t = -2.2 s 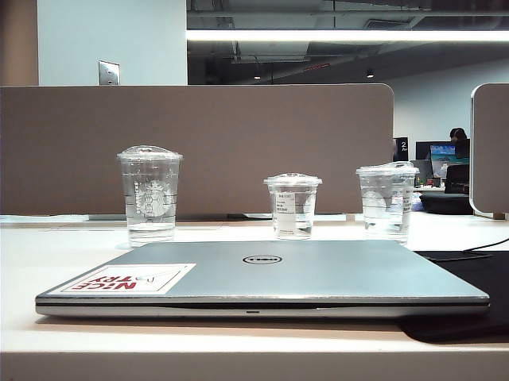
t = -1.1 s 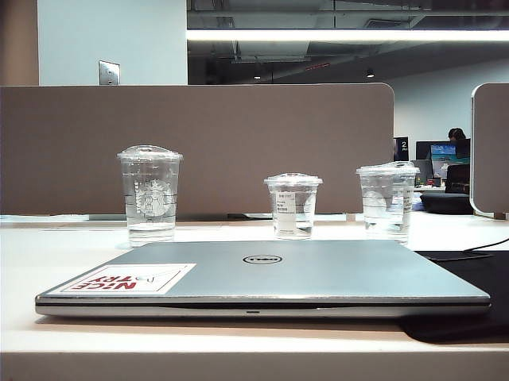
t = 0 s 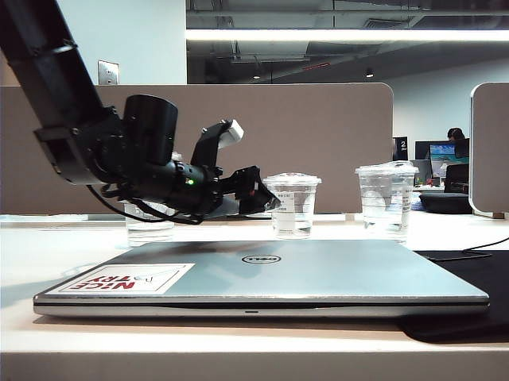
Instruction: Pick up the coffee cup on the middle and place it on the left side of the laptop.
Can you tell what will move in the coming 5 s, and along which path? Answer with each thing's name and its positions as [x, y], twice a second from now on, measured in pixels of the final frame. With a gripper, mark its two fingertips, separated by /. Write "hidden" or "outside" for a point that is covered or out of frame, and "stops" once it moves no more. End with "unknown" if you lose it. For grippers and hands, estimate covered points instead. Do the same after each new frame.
small clear lidded cup with white label: [293, 206] [293, 206] [293, 206] [293, 206] [293, 206] [293, 206] [292, 196] [288, 168] [265, 124] [185, 103] [83, 165]
robot's left gripper: [245, 207]/[281, 203] [266, 219]/[300, 215] [268, 226]/[303, 220] [283, 215]/[318, 207] [281, 227]/[317, 219] [285, 225]/[313, 219] [286, 222]/[310, 217] [290, 189]/[313, 184] [266, 152]/[288, 144] [168, 118]/[196, 112] [72, 187]/[108, 187]

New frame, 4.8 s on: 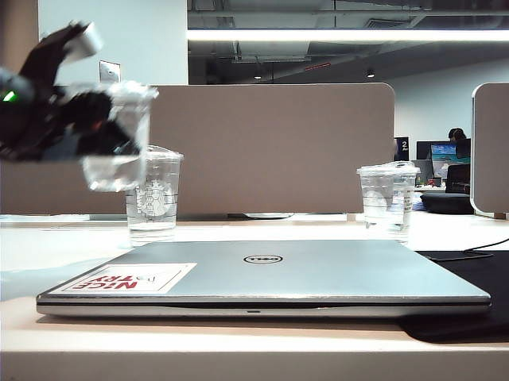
small clear lidded cup with white label: [112, 136] [65, 198] [74, 222] stops
robot's left gripper: [109, 153]/[141, 150] [62, 225]/[98, 223] [62, 238]/[106, 234] [25, 219]/[80, 215] [42, 124]/[47, 123] outside outside outside outside outside outside

